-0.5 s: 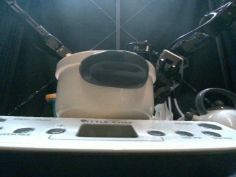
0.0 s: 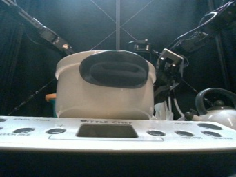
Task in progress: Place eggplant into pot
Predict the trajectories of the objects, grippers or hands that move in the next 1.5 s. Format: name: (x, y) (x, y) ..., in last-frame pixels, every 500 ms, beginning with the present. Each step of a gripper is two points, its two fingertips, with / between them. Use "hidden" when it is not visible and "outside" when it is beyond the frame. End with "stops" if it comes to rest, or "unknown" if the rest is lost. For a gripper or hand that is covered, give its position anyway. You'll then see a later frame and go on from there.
purple toy eggplant: hidden hidden (88, 38) (108, 34)
left gripper: (100, 96)/(92, 98) (90, 76)/(82, 79) (84, 41)/(76, 49) (103, 36)/(92, 45)
right gripper: (139, 99)/(147, 105) (136, 91)/(145, 96) (136, 92)/(145, 97) (137, 92)/(145, 98)

